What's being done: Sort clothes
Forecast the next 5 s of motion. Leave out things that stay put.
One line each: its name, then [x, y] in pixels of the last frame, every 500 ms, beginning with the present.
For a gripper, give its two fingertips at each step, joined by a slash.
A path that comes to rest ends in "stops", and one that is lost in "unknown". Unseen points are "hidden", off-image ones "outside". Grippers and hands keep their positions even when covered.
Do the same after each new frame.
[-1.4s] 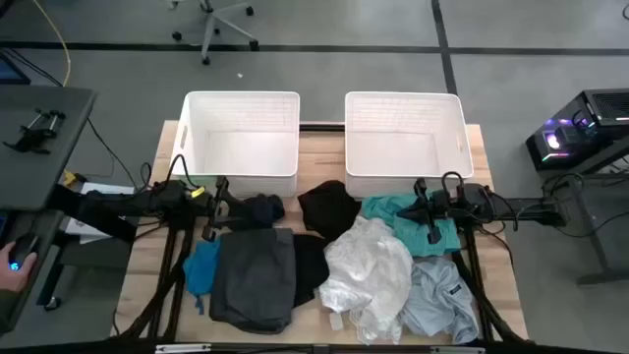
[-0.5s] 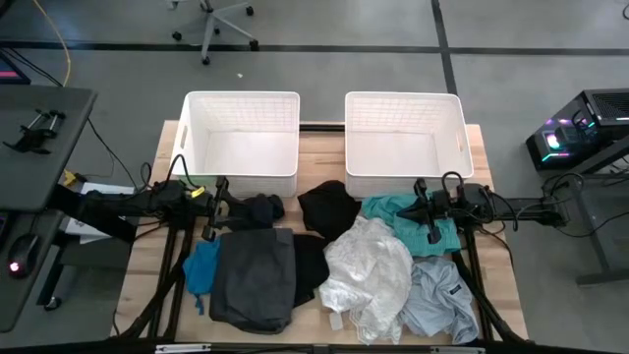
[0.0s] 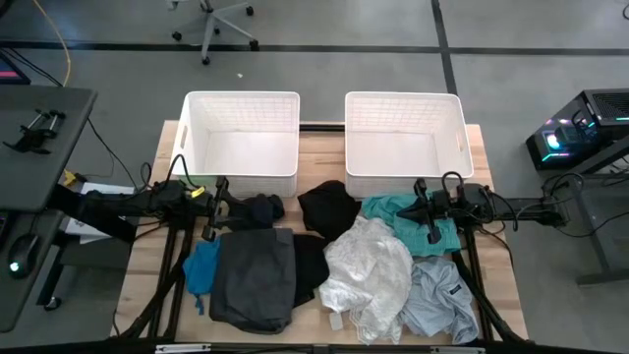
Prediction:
teal garment: [413, 223] [413, 223] [413, 223] [413, 223] [412, 223] [411, 222] [409, 220] [400, 166] [397, 138] [398, 147] [396, 152]
robot's right gripper: [396, 214]/[396, 214] [407, 187]/[407, 187] [394, 195]/[394, 195] [415, 225]/[417, 224] [411, 221]/[431, 213] [403, 221]/[413, 218] [405, 224]/[406, 223] [395, 180]/[396, 179] [414, 116]/[415, 115] [395, 155]/[399, 152] [397, 139]/[412, 130]

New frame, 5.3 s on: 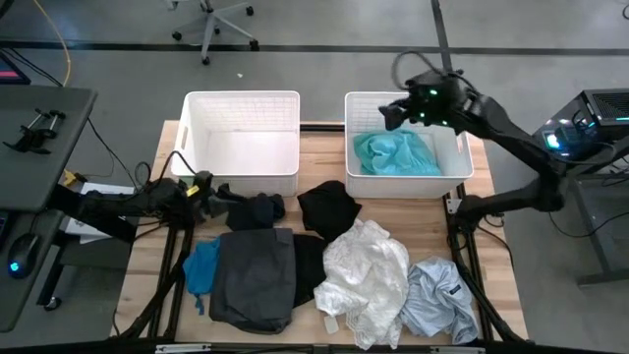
dark grey garment: [254, 280] [254, 280] [254, 280] [254, 280] [251, 287] [248, 295] [243, 253] [238, 177] [232, 101] [230, 140] [247, 148]
robot's left gripper: [246, 200]/[240, 204] [238, 180]/[232, 181] [252, 217]/[250, 223] [279, 241]/[278, 251] [286, 228]/[292, 241] [283, 261]/[283, 263] [290, 247]/[291, 248] [258, 119]/[258, 121] [216, 60]/[218, 62] [245, 114]/[246, 116] [254, 118]/[262, 127]
robot's right gripper: [378, 109]/[392, 103] [360, 124]/[371, 114] [359, 124]/[370, 113] [358, 139]/[366, 126] [378, 155]/[383, 139] [394, 151]/[399, 135] [394, 151]/[399, 134] [393, 141]/[398, 125] [393, 134]/[400, 120] [390, 117]/[399, 107] [374, 127]/[383, 117]

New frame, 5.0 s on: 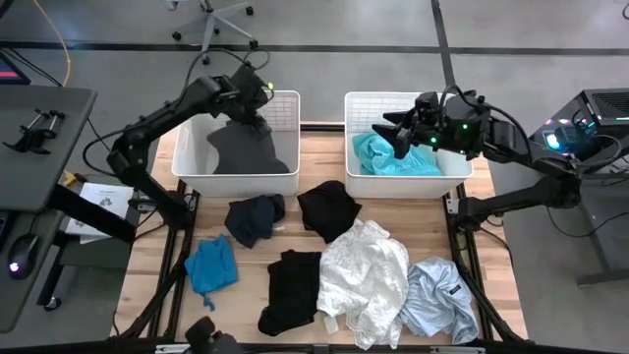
white garment: [365, 281] [364, 282] [363, 282] [362, 282] [361, 264] [390, 184] [428, 88] [411, 129] [401, 153] stops
robot's left gripper: [254, 118]/[262, 127] [250, 99]/[259, 110] [263, 109]/[270, 121] [268, 118]/[274, 131] [269, 121]/[276, 134] [272, 117]/[279, 130] [273, 115]/[281, 129] [274, 117]/[282, 130] [265, 132]/[272, 146] [255, 199]/[261, 213] [245, 216]/[257, 221]
robot's right gripper: [374, 127]/[383, 117] [369, 186]/[375, 171] [377, 254]/[382, 237] [368, 260]/[373, 250] [367, 236]/[368, 234] [395, 112]/[396, 111] [438, 67]/[440, 66] [400, 151]/[401, 151] [393, 149]/[404, 146] [389, 100]/[401, 91] [381, 116]/[391, 102]

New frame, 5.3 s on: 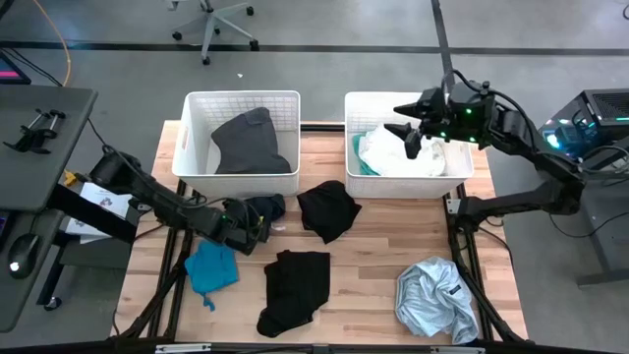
navy garment: [255, 217] [266, 220] [284, 226] [299, 195] [314, 164] [277, 134] [260, 129] [264, 140] stops
crumpled black garment: [328, 209] [328, 209] [333, 211] [336, 214] stops
robot's left gripper: [245, 222]/[256, 224] [260, 226]/[261, 227] [280, 226]/[280, 226] [313, 202]/[313, 202] [313, 162]/[313, 162] [264, 128]/[265, 128] [238, 121]/[238, 121] [252, 150]/[252, 151] [252, 152]/[259, 157] [249, 144]/[258, 150] [257, 143]/[265, 149]
robot's right gripper: [386, 126]/[394, 111] [392, 128]/[400, 113] [367, 128]/[375, 115] [354, 127]/[361, 114] [352, 132]/[359, 120] [352, 124]/[359, 113] [351, 122]/[359, 112] [349, 133]/[356, 122] [349, 137]/[357, 126] [349, 152]/[357, 141] [367, 221]/[373, 208]

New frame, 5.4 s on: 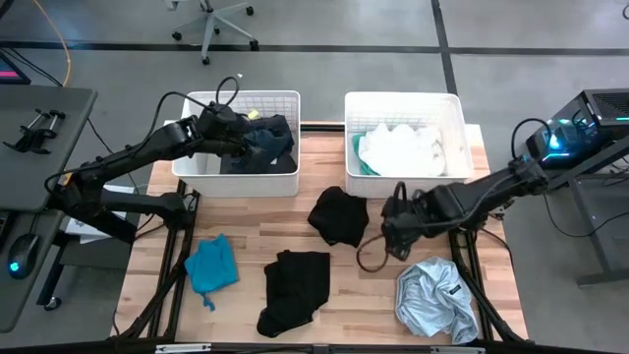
pale blue garment: [437, 299] [437, 299] [437, 299] [437, 300] [437, 301] [425, 296] [410, 290] [398, 277] [384, 251] [369, 208] [390, 136]
robot's right gripper: [394, 237]/[403, 221] [411, 276]/[418, 261] [428, 288]/[442, 275] [415, 290]/[429, 278] [420, 290]/[429, 282] [422, 286]/[423, 285] [395, 274]/[397, 273] [390, 264]/[392, 262] [379, 249]/[380, 248] [374, 197]/[374, 195] [397, 114]/[398, 112]

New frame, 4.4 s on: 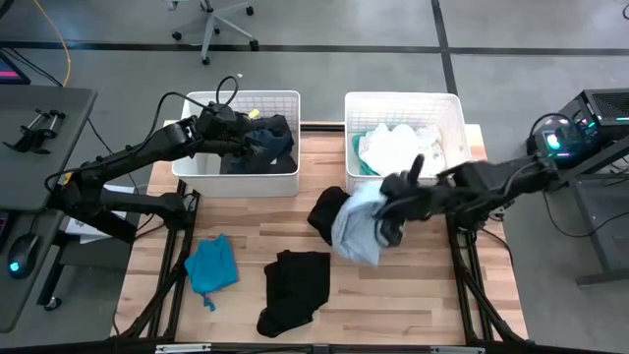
pale blue garment: [365, 222] [385, 150] [400, 99] [392, 131] [388, 150] [387, 153] [388, 150] stops
robot's left gripper: [262, 144]/[270, 151] [262, 144]/[270, 151] [262, 144]/[270, 151] [261, 142]/[269, 149] [261, 142]/[269, 149] [260, 142]/[269, 149] [260, 142]/[268, 149] [261, 144]/[269, 151] [269, 165]/[276, 170] [290, 175]/[290, 182] [275, 227]/[275, 231]
robot's right gripper: [372, 211]/[373, 210] [389, 133]/[390, 131] [417, 77]/[419, 76] [393, 110]/[395, 109] [379, 162]/[380, 160] [381, 173]/[387, 168] [387, 144]/[397, 138] [360, 155]/[369, 150] [349, 164]/[355, 156] [349, 170]/[354, 161] [347, 172]/[353, 163]

